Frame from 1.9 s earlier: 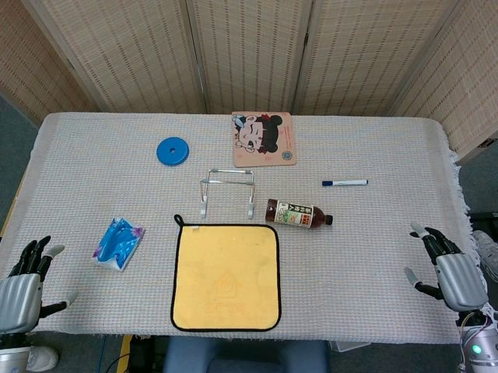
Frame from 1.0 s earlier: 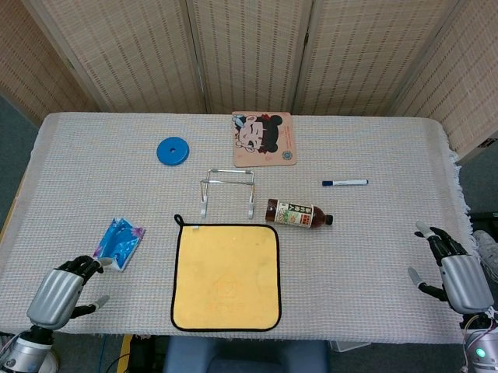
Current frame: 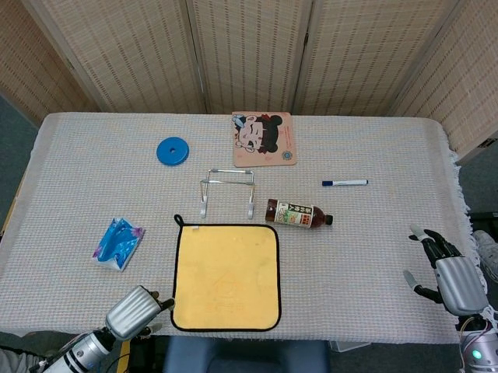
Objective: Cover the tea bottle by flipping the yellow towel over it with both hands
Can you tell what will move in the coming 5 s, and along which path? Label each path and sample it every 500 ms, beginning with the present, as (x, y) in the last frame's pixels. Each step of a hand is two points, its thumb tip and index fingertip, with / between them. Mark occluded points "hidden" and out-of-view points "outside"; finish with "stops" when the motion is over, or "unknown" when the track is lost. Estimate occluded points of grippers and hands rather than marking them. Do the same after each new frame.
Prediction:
left robot hand: (161, 325)/(174, 305) (175, 329)/(190, 312) (176, 327)/(191, 309) (184, 322)/(197, 306) (182, 318)/(192, 306) (187, 316)/(195, 307) (188, 313)/(195, 304) stops
right robot hand: (405, 271)/(411, 225) (405, 271)/(412, 225) (407, 271)/(413, 225) (410, 271)/(417, 225) (410, 271)/(417, 225) (409, 273)/(416, 227) (392, 277)/(393, 232) (338, 296)/(321, 259) (294, 317)/(272, 299) (280, 321)/(261, 311) (273, 321)/(258, 313)

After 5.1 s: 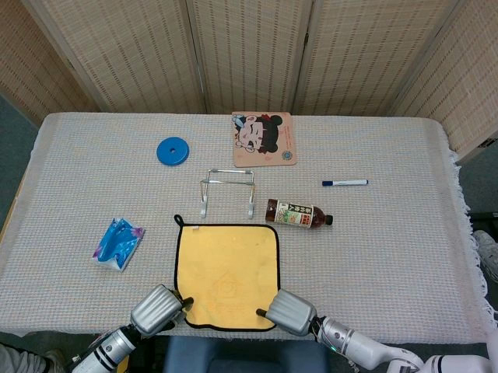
yellow towel with dark back: (227, 277) (227, 276) (227, 270) (226, 243) (226, 212) (227, 188) (224, 181) (222, 177) (226, 187) (226, 196) (226, 196)
left robot hand: (185, 314)/(191, 304) (184, 312)/(190, 303) (182, 297)/(187, 288) (175, 245)/(177, 235) (171, 198)/(172, 188) (174, 165)/(174, 156) (171, 146)/(171, 139) (170, 141)/(170, 133) (177, 142)/(177, 113) (173, 159)/(160, 110) (137, 185)/(121, 136)
right robot hand: (272, 320)/(258, 313) (264, 316)/(254, 312) (259, 302)/(250, 295) (269, 249)/(261, 242) (277, 203)/(273, 192) (280, 177)/(277, 166) (274, 165)/(271, 155) (268, 160)/(265, 151) (274, 163)/(263, 132) (283, 167)/(269, 127) (314, 194)/(300, 152)

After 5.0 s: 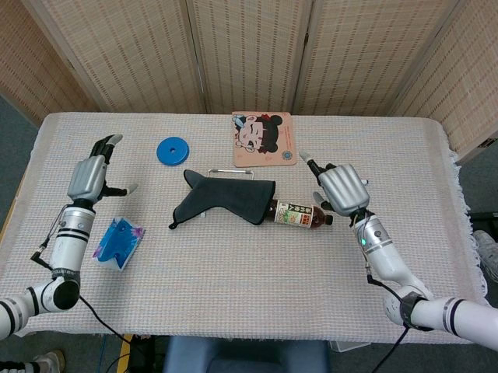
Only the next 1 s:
left robot hand: (137, 185)/(121, 136) (93, 230)/(75, 180) (75, 270)/(55, 223)
right robot hand: (314, 194)/(300, 152) (366, 222)/(359, 180) (406, 253)/(412, 206)

